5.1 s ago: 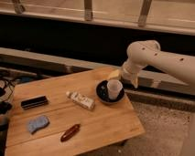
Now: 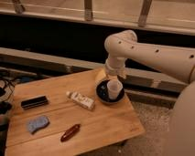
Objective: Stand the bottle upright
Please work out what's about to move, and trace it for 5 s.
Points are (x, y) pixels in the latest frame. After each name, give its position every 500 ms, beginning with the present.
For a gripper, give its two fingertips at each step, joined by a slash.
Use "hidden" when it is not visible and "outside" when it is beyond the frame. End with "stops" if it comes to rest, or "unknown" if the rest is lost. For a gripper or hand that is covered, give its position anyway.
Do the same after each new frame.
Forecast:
robot's right gripper: (100, 84)/(123, 78) (90, 87)/(107, 72) (79, 87)/(96, 71) (82, 88)/(98, 72) (70, 88)/(85, 74) (70, 88)/(85, 73) (69, 88)/(85, 74) (69, 89)/(85, 75) (67, 89)/(83, 75) (65, 94)/(80, 82) (65, 94)/(80, 81)

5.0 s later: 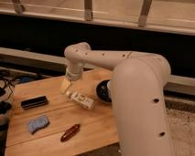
robot's right gripper: (65, 94)/(80, 81) (65, 96)/(80, 83) (64, 97)/(79, 84) (65, 97)/(79, 83) (65, 98)/(80, 84) (66, 96)/(81, 84) (66, 97)/(81, 86) (67, 99)/(82, 87) (65, 100)/(79, 88) (63, 102)/(77, 90) (64, 102)/(78, 90)

